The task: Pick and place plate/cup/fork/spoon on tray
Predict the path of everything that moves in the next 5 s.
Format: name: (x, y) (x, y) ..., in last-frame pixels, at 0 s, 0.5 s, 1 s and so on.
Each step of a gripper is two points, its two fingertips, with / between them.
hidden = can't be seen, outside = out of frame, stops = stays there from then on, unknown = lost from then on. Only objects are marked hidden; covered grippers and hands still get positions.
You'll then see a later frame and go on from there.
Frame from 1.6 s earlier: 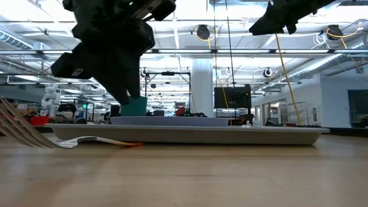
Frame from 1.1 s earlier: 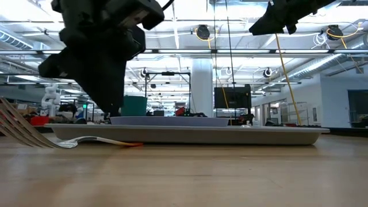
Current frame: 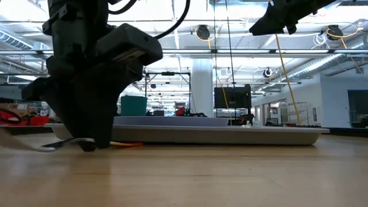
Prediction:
metal fork with orange handle: (60, 141) (55, 138) (67, 132) (139, 120) (167, 114) (188, 138) (192, 143) stops
robot's left gripper: (87, 155)/(100, 152) (76, 156)/(78, 155) (99, 140)/(101, 139) (177, 118)/(178, 117) (185, 125)/(185, 124) (217, 134)/(217, 133) (211, 39)/(210, 36) outside outside outside outside
robot's right gripper: (250, 31)/(253, 33) (250, 32)/(254, 34) (250, 32)/(254, 34) (248, 24)/(251, 27) (249, 19)/(251, 23) (247, 14)/(249, 19) (246, 12)/(244, 17) (237, 18)/(232, 25) (212, 83)/(208, 87) (177, 106)/(177, 107) (192, 122)/(190, 122)

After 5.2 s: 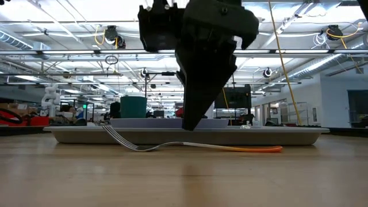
metal fork with orange handle: (192, 143) (192, 143) (192, 143) (187, 143) (194, 36) (217, 28) (229, 63) (241, 99) (248, 120) hidden hidden
robot's right gripper: (191, 129)/(190, 128) (184, 148)/(184, 146) (185, 154)/(186, 152) (187, 153)/(187, 153) (178, 38)/(178, 38) (206, 28)/(206, 28) (226, 80)/(226, 80) (235, 114)/(235, 114) (238, 119)/(238, 119) (235, 124)/(235, 124) (236, 132)/(236, 132)

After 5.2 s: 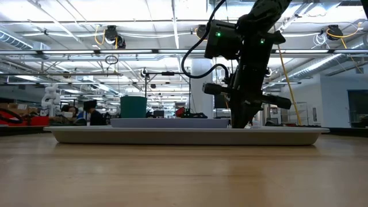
robot's right gripper: (236, 132)/(236, 132) (238, 133)/(238, 133) (238, 133)/(239, 133) (237, 132)/(239, 133) (237, 132)/(238, 132) (237, 132)/(239, 133) (237, 132)/(240, 132) (232, 130)/(243, 132) (231, 128)/(242, 130) (231, 126)/(241, 127) (231, 126)/(240, 125)

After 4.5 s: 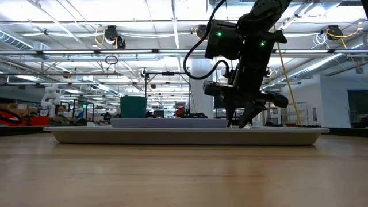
robot's right gripper: (231, 126)/(241, 127) (231, 126)/(240, 125) (230, 104)/(235, 102) (215, 104)/(218, 104) (203, 94)/(205, 94) (187, 101)/(187, 101) (194, 113)/(194, 113) (199, 118)/(199, 118) (199, 124)/(199, 124) (201, 129)/(201, 129) (196, 129)/(196, 129)

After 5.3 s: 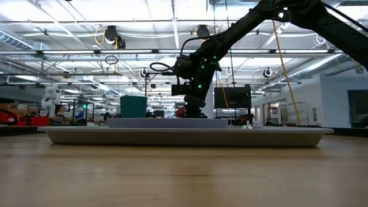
robot's left gripper: outside outside outside outside outside outside outside outside (113, 34)/(114, 33) (127, 56)/(128, 55) (136, 50)/(136, 50)
robot's right gripper: (188, 127)/(188, 127) (180, 125)/(180, 125) (181, 113)/(181, 113) (195, 100)/(195, 100) (224, 103)/(224, 103) (219, 86)/(219, 86) (208, 74)/(208, 74) (207, 74)/(207, 74) (226, 89)/(226, 89) (222, 89)/(222, 89) (221, 89)/(221, 89)

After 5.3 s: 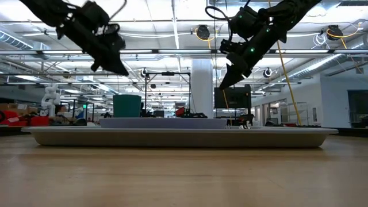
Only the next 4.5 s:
robot's left gripper: (129, 74)/(129, 74) (120, 101)/(120, 101) (119, 107)/(119, 107) (108, 115)/(108, 115) (111, 123)/(111, 123) (116, 131)/(116, 131) (119, 130)/(119, 130) (125, 127)/(125, 127) (118, 131)/(118, 131) (115, 133)/(115, 133)
robot's right gripper: (221, 89)/(221, 89) (221, 88)/(221, 88) (232, 96)/(232, 96) (236, 99)/(236, 99) (243, 102)/(243, 102) (241, 114)/(241, 114) (238, 126)/(238, 126) stops

